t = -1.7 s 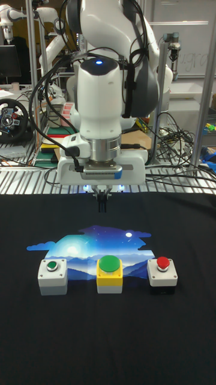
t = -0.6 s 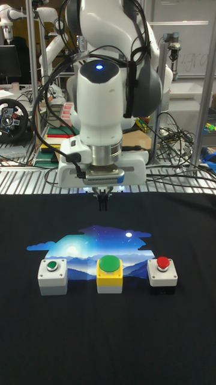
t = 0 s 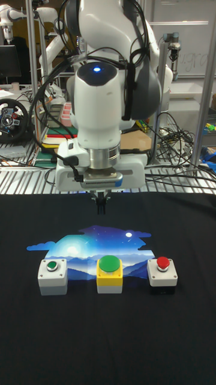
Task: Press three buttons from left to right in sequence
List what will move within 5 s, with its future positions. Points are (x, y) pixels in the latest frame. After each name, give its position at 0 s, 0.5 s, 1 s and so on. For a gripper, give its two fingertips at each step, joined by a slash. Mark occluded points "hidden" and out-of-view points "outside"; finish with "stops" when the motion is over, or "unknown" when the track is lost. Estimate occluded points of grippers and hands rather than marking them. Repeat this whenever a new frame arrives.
robot gripper: (99, 214)/(104, 214) (90, 219)/(95, 219) (81, 225)/(86, 225) (69, 229)/(75, 229) (55, 233)/(61, 232) (42, 236)/(47, 235) (39, 237)/(44, 237) (36, 238)/(42, 238) (35, 238)/(43, 238) (33, 238)/(46, 239) (32, 239)/(49, 239)

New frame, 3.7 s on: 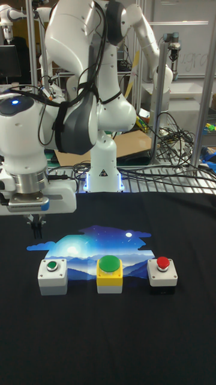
robot gripper: (36, 238)/(41, 238) (34, 238)/(44, 238) (33, 239)/(47, 239) (31, 239)/(50, 240) (30, 239)/(53, 240) (29, 239)/(57, 241) (27, 239)/(60, 242) (24, 244)/(59, 245) (18, 254)/(53, 254) (13, 264)/(48, 262) (12, 269)/(47, 266)

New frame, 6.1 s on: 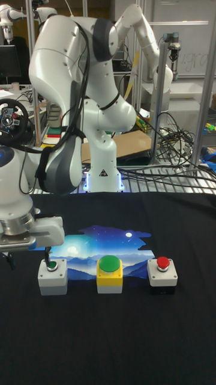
robot gripper: (13, 269)/(49, 266) (15, 266)/(50, 264) (17, 263)/(52, 263) (16, 263)/(52, 263) (16, 263)/(51, 263) (16, 264)/(51, 264) (14, 265)/(50, 265) (13, 267)/(49, 266) (15, 267)/(50, 266) stops

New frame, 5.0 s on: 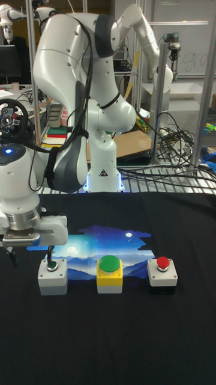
robot gripper: (16, 266)/(50, 266) (16, 267)/(50, 266) (16, 267)/(50, 267) (16, 266)/(51, 266) (17, 263)/(52, 263) (18, 260)/(53, 260) (19, 257)/(55, 257) (30, 254)/(59, 254) (40, 251)/(63, 251) (50, 248)/(68, 248) (61, 245)/(72, 245)

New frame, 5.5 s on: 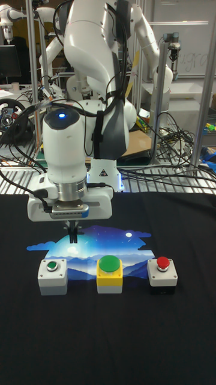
robot gripper: (71, 243)/(76, 243) (80, 240)/(85, 240) (92, 238)/(97, 238) (98, 236)/(104, 236) (98, 236)/(103, 236) (101, 242)/(106, 242) (103, 247)/(108, 247) (105, 252)/(110, 252) (107, 257)/(112, 257) (107, 259)/(112, 260) (106, 261)/(111, 261)

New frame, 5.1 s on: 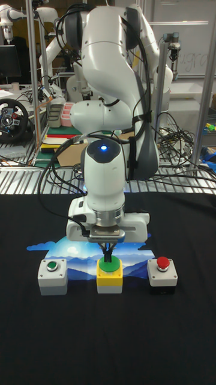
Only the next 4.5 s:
robot gripper: (106, 262)/(110, 262) (106, 262)/(111, 262) (107, 263)/(112, 263) (107, 263)/(112, 264) (107, 264)/(112, 264) (107, 264)/(112, 265) (107, 265)/(112, 266) (108, 263)/(113, 264) (111, 259)/(115, 259) (116, 247)/(121, 247)

